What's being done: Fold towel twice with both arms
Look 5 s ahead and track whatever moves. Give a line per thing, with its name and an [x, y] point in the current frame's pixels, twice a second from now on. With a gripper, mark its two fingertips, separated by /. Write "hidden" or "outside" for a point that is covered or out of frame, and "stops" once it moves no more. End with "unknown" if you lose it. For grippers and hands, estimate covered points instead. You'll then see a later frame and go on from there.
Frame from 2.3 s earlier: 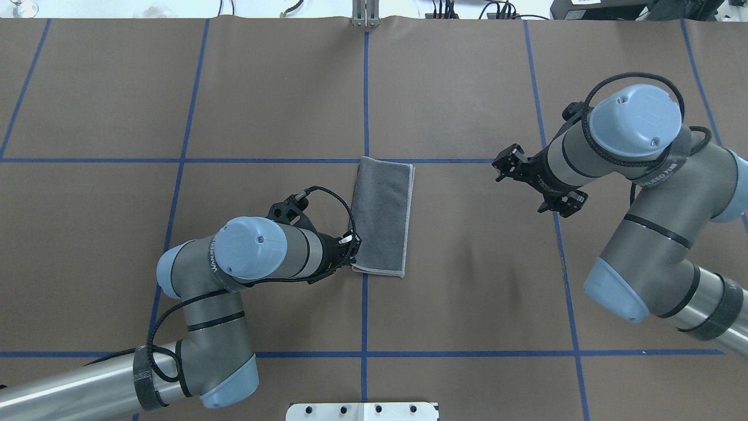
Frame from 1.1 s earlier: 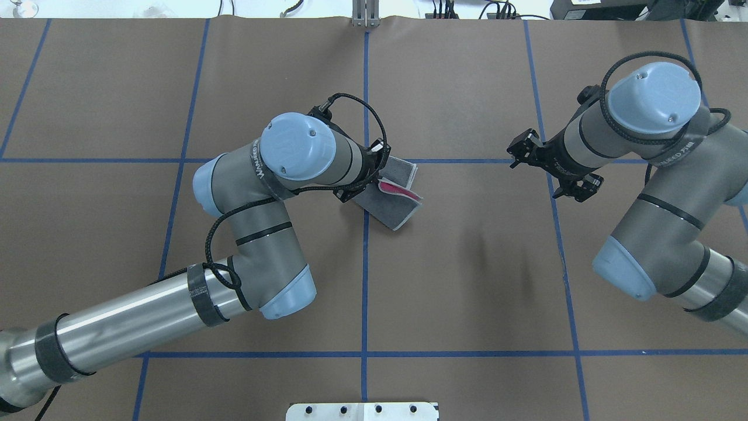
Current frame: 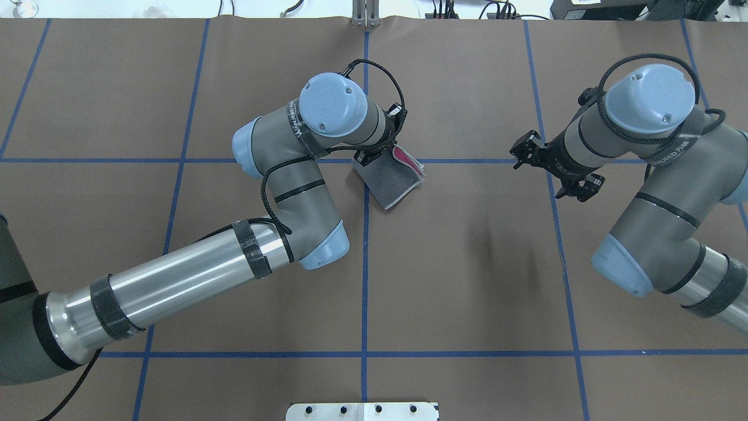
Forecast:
robot's left gripper: [392, 143]/[392, 142] [391, 137]/[391, 136] [379, 128]/[396, 105] [375, 117]/[400, 82] [346, 118]/[372, 81] [270, 100]/[295, 60] [239, 86]/[256, 56] stops
robot's right gripper: [518, 167]/[557, 193] [520, 168]/[559, 195] [521, 169]/[559, 195] [513, 168]/[552, 194] [471, 159]/[508, 186] [417, 137]/[451, 164] [375, 125]/[405, 151] [380, 141]/[387, 148] [390, 150]/[390, 150] [397, 153]/[397, 153] [406, 146]/[406, 146]

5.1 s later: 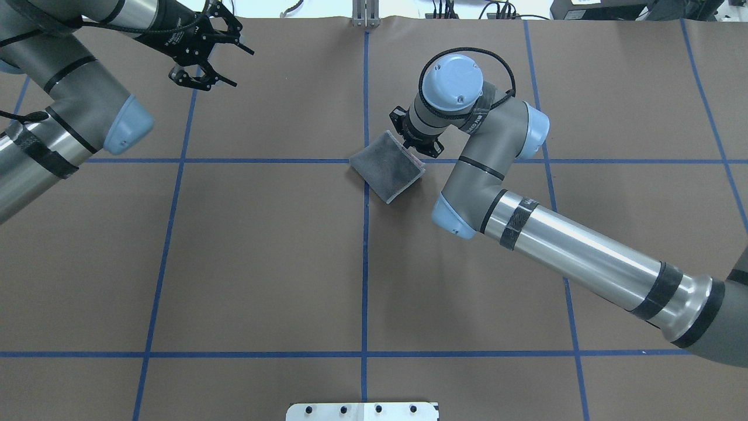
robot's left gripper: [235, 83]/[251, 54] [256, 91]/[272, 63] [344, 124]/[344, 124] [372, 154]/[372, 154] [366, 158]/[366, 158] [358, 159]/[358, 159] [353, 162]/[353, 162] [330, 121]/[330, 121] [227, 91]/[230, 88] [75, 107]/[108, 92] outside
robot's right gripper: [408, 145]/[408, 145] [426, 125]/[426, 125] [468, 107]/[468, 107] [493, 107]/[493, 107] [485, 91]/[512, 118] [485, 89]/[516, 120] [486, 89]/[517, 120] [499, 81]/[530, 113] [548, 73]/[584, 100] [616, 97]/[661, 107] [701, 120]/outside

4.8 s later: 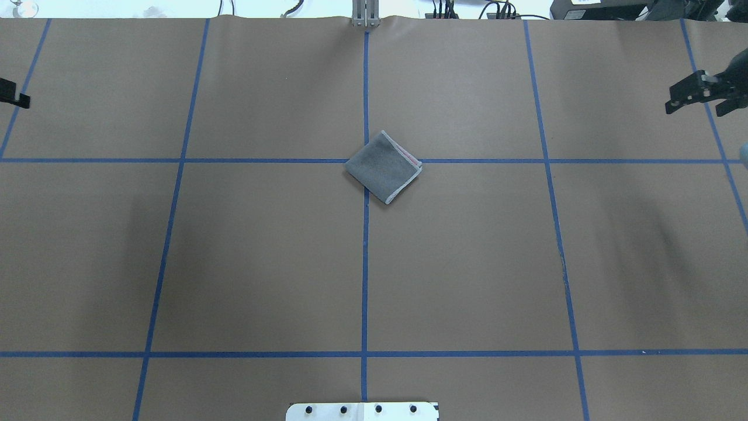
robot's left gripper: outside/[31, 103] outside outside outside outside outside outside outside outside stops
robot's right gripper: [667, 110]/[714, 112] [738, 134]/outside outside outside outside outside outside stops

